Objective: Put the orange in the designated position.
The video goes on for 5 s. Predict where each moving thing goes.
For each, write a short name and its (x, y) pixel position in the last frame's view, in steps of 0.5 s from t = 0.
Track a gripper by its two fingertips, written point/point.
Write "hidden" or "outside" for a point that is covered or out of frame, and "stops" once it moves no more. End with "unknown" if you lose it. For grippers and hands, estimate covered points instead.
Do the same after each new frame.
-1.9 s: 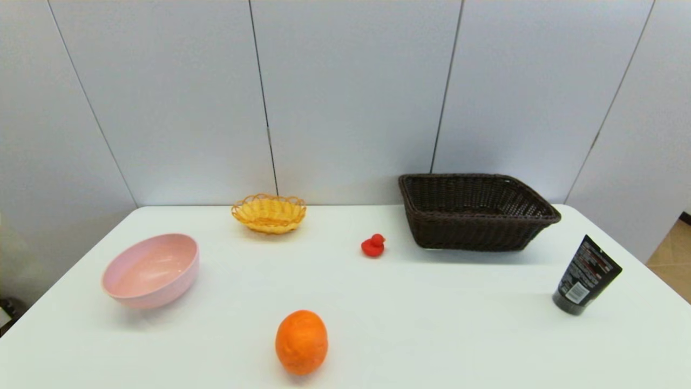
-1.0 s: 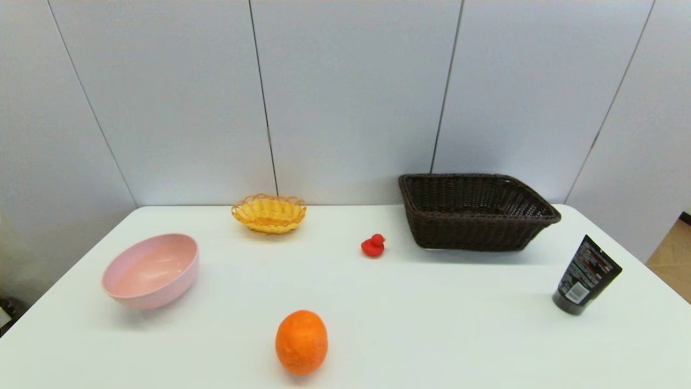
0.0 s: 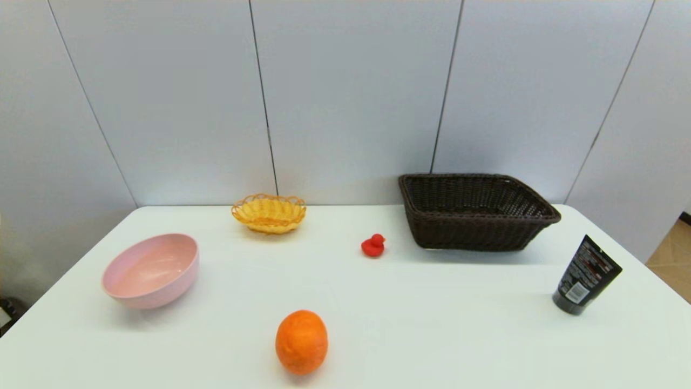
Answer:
orange: (301, 343) (301, 343) (301, 343) (301, 343) (301, 343) (301, 343) (301, 343) (301, 343) (301, 342) (298, 339) (284, 314)
robot's left gripper: outside outside/(18, 261) (134, 225)/(182, 259) (218, 289)/(264, 342) (253, 312)/(299, 360) (280, 309)/(326, 352) (294, 313)/(339, 352) (291, 322)/(335, 361) (289, 326)/(333, 365) (294, 331)/(325, 358) (280, 305)/(311, 330)

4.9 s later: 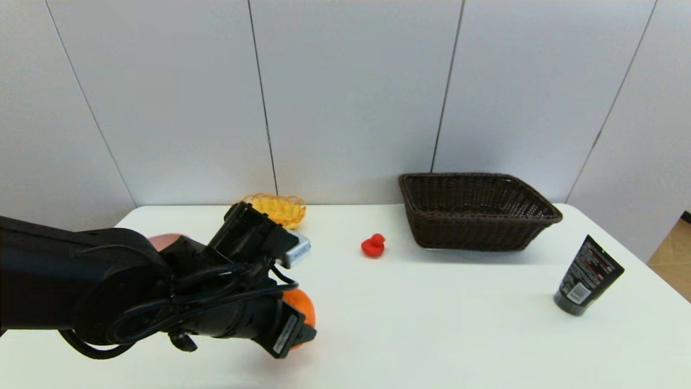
orange: (289, 319) (250, 285) (198, 310) (149, 342) (123, 356) (103, 360) stops
robot's left gripper: (284, 310)/(315, 335) (243, 276)/(277, 296) (197, 281)/(234, 298) (138, 339)/(178, 357) (112, 351)/(156, 362) (89, 359)/(136, 362) (81, 361)/(129, 362) (80, 360)/(138, 360) (72, 339)/(138, 339) (44, 284)/(119, 282) outside/(69, 283)

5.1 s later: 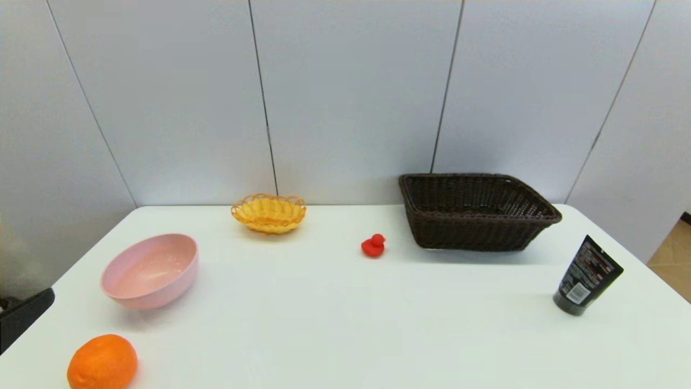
robot's left gripper: outside/(58, 293) outside outside outside outside outside stops

